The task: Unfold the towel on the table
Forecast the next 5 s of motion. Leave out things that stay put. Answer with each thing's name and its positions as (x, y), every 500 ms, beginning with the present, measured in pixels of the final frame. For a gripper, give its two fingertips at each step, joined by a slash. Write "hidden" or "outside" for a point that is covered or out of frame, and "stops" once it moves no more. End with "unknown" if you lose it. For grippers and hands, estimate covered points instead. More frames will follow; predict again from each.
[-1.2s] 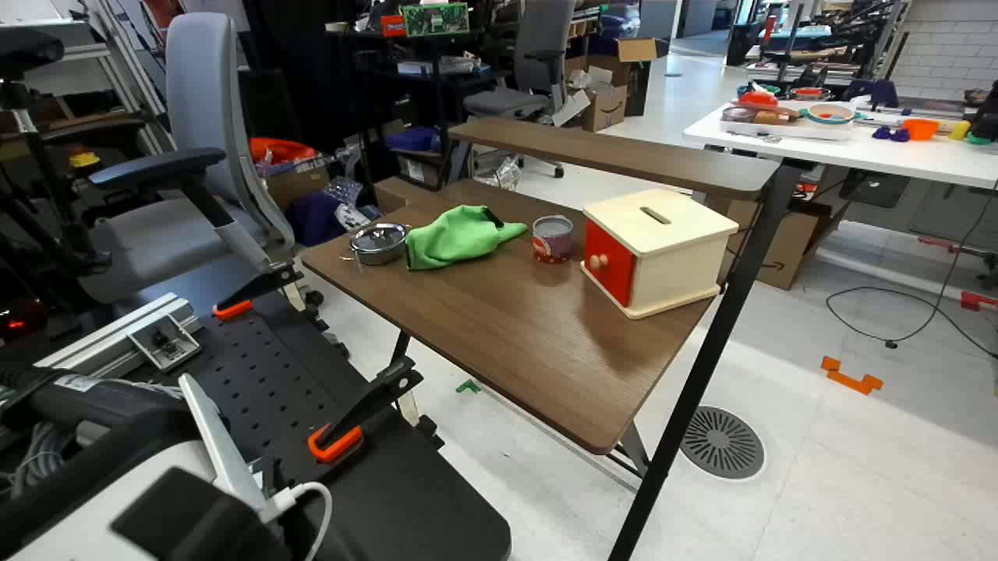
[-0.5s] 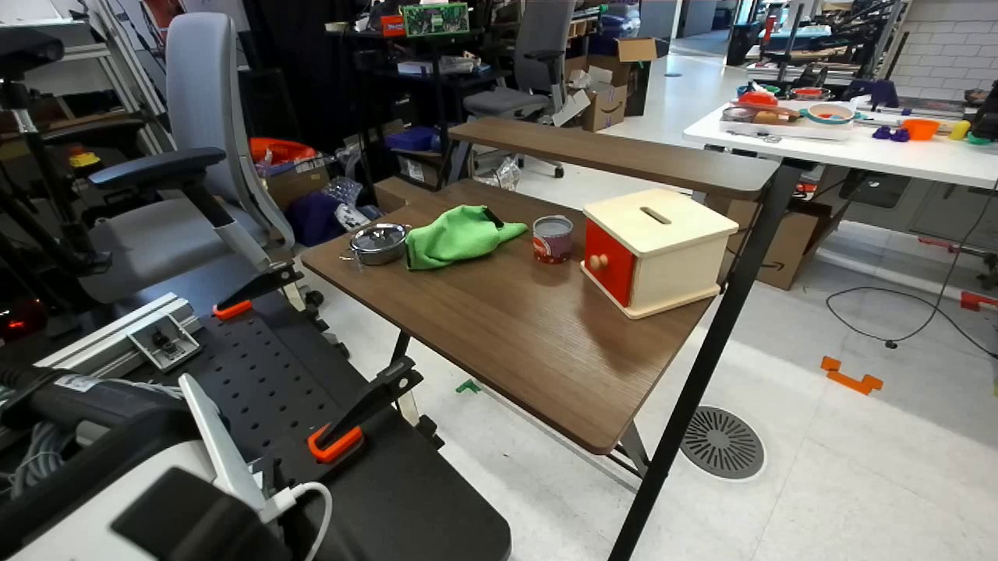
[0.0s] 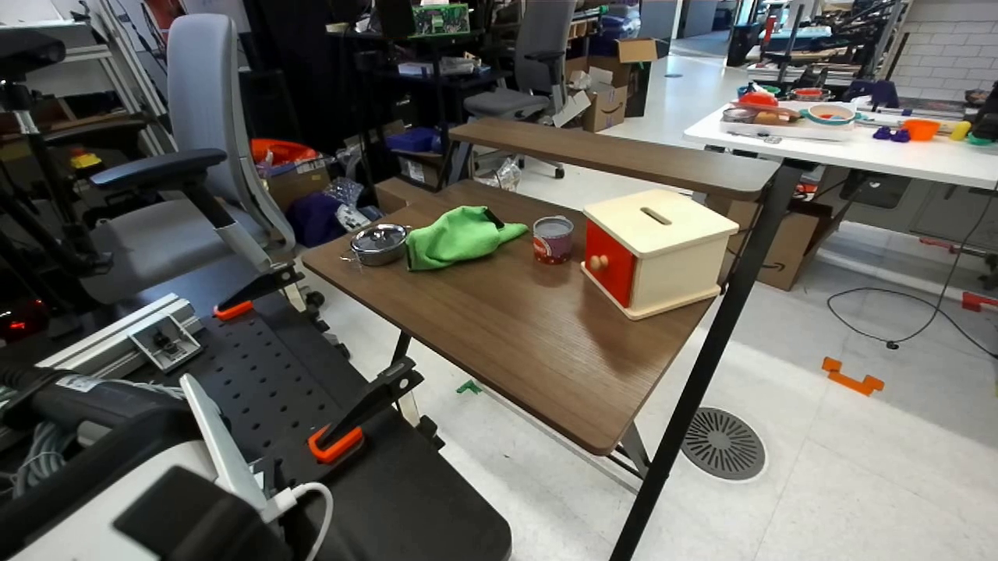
green towel: (460, 237) (460, 237) (460, 237) (460, 237) (460, 237) (460, 237) (460, 238) (461, 239) (463, 239) (469, 244) (478, 266)
gripper: (400, 35)/(351, 19) (431, 100)/(397, 72) (456, 163)/(432, 135) (486, 201)/(467, 172) (490, 216)/(474, 188) (482, 222)/(471, 204) (481, 219)/(479, 217) (476, 217)/(476, 217) (467, 195)/(466, 195) (495, 213)/(494, 212) (519, 266)/(519, 265)

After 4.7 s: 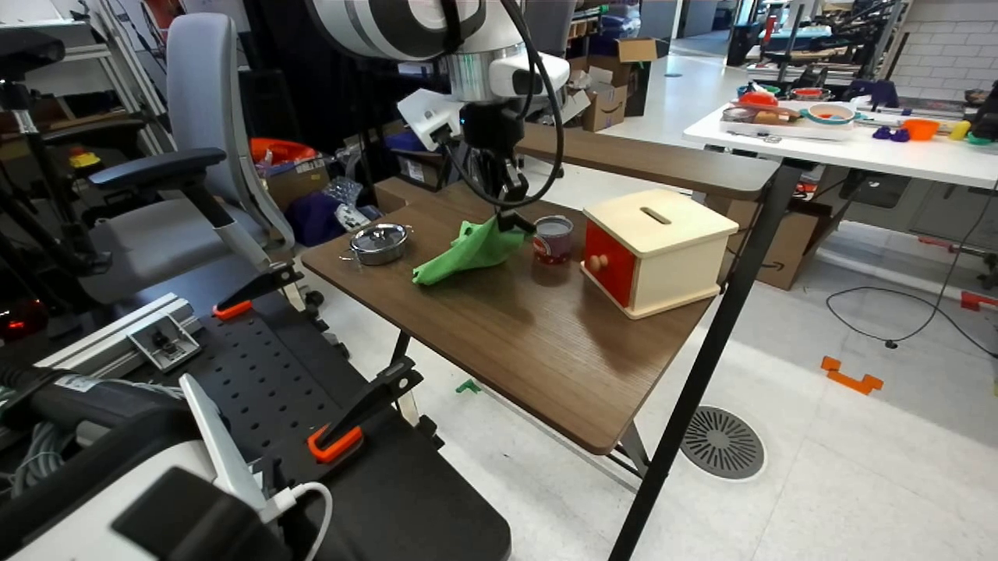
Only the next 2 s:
green towel: (472, 251) (481, 274) (488, 299) stops
gripper: (506, 228)/(506, 228) (524, 286)/(523, 285) (542, 332)/(542, 332) (557, 348)/(550, 339) (571, 321)/(548, 297)

